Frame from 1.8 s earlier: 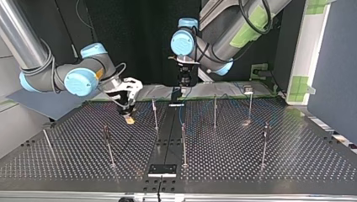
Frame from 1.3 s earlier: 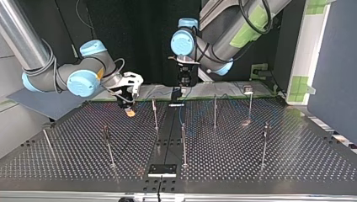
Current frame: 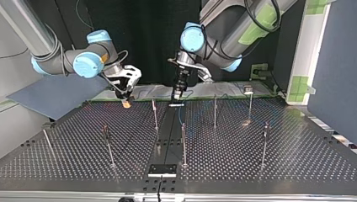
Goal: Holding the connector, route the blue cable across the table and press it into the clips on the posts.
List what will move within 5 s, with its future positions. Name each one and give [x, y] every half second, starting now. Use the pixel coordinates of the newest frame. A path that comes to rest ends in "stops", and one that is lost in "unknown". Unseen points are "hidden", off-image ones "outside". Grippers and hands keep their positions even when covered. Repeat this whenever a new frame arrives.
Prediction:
blue cable with connector: [197, 112] [196, 112] [195, 112] [193, 112] [192, 112] [191, 113] [190, 114] stops
robot's left gripper: [176, 97] [167, 93] [169, 96] [169, 96] [171, 101] [173, 106] [176, 113] [176, 109] [170, 104] [160, 94] [149, 92]
robot's right gripper: [130, 101] [126, 101] [120, 98] [112, 98] [112, 99] [108, 103] [103, 107] stops

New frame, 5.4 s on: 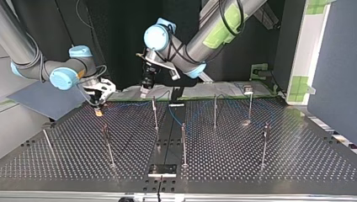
blue cable with connector: [188, 112] [189, 112] [189, 112] [189, 112] [188, 112] [188, 112] [186, 113] [183, 114] [182, 115] stops
robot's left gripper: [143, 94] [137, 94] [134, 103] [138, 104] [135, 102] [133, 104] [129, 109] [127, 114] [129, 123] [129, 133] [133, 142]
robot's right gripper: [103, 110] [108, 109] [109, 109] [109, 109] [109, 109] [104, 116] [98, 121] [80, 128] [84, 127] [82, 129] [79, 133]

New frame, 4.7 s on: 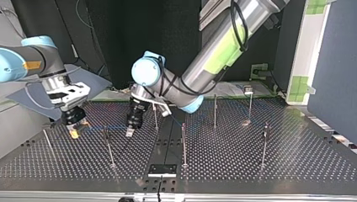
robot's left gripper: [130, 135] [133, 142] [131, 137] [132, 127] [129, 124] [139, 124] [155, 119] [163, 101] [168, 81] [178, 66] [186, 55]

